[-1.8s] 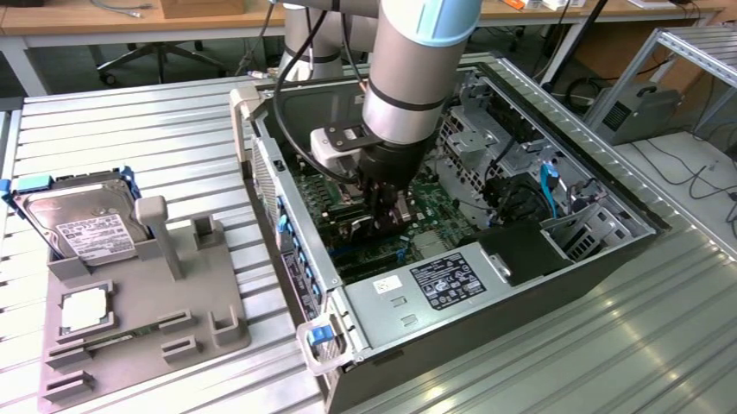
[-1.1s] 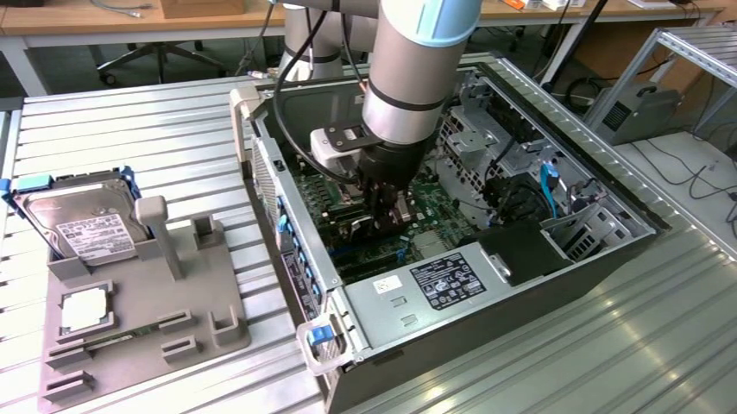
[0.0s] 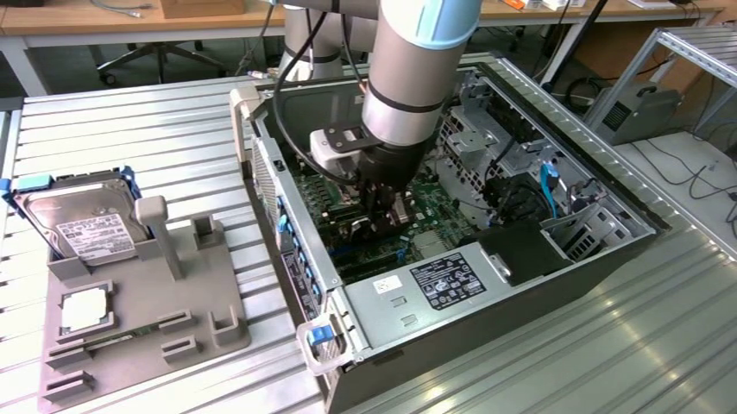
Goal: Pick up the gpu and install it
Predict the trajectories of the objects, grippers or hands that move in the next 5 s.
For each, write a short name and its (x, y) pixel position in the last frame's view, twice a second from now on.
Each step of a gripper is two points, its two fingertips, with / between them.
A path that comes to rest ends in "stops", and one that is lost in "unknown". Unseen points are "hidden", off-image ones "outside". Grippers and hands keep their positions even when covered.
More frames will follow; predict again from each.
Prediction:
gripper: (366, 219)/(372, 232) (365, 216)/(374, 234) (365, 214)/(374, 232) (367, 206)/(377, 223) (370, 195)/(379, 213) (372, 184)/(383, 203) (376, 171)/(386, 190) (376, 171)/(386, 190) (376, 171)/(386, 190) (376, 172)/(386, 189) (381, 180)/(381, 181)

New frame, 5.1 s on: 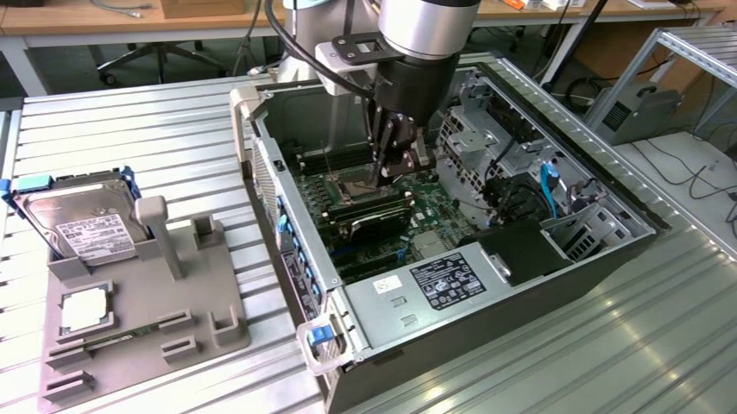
gripper: (381, 180)/(381, 181) (381, 180)/(381, 181) (380, 183)/(380, 184) (379, 188)/(379, 188) (378, 192)/(378, 192) (377, 193)/(378, 193) (376, 192)/(376, 193) (373, 192)/(373, 193) (371, 196)/(371, 197) stops

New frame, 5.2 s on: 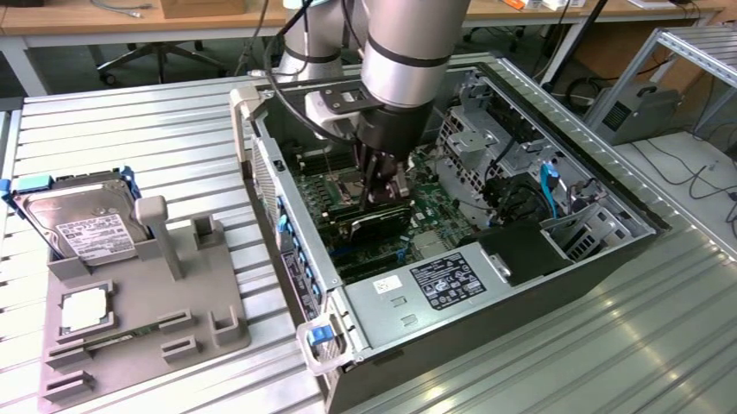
gripper: (369, 202)/(369, 202) (366, 210)/(366, 211) (366, 212)/(366, 212) stops

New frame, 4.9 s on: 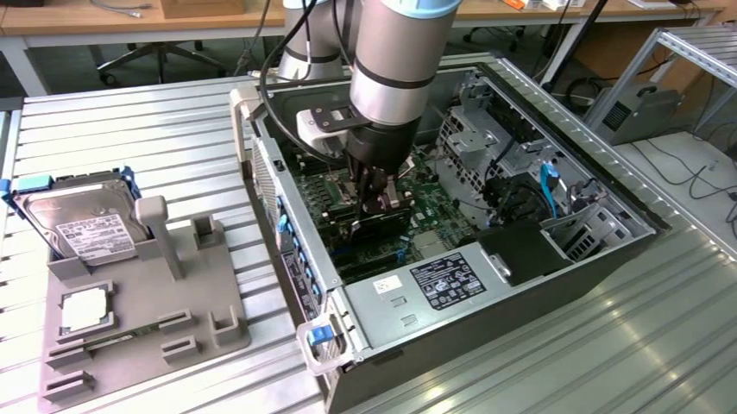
gripper: (360, 214)/(361, 214) (361, 213)/(361, 213) (362, 210)/(362, 211) (364, 205)/(364, 205) (367, 200)/(367, 201) (370, 193)/(370, 193) (373, 187)/(374, 187) (376, 180)/(377, 180) stops

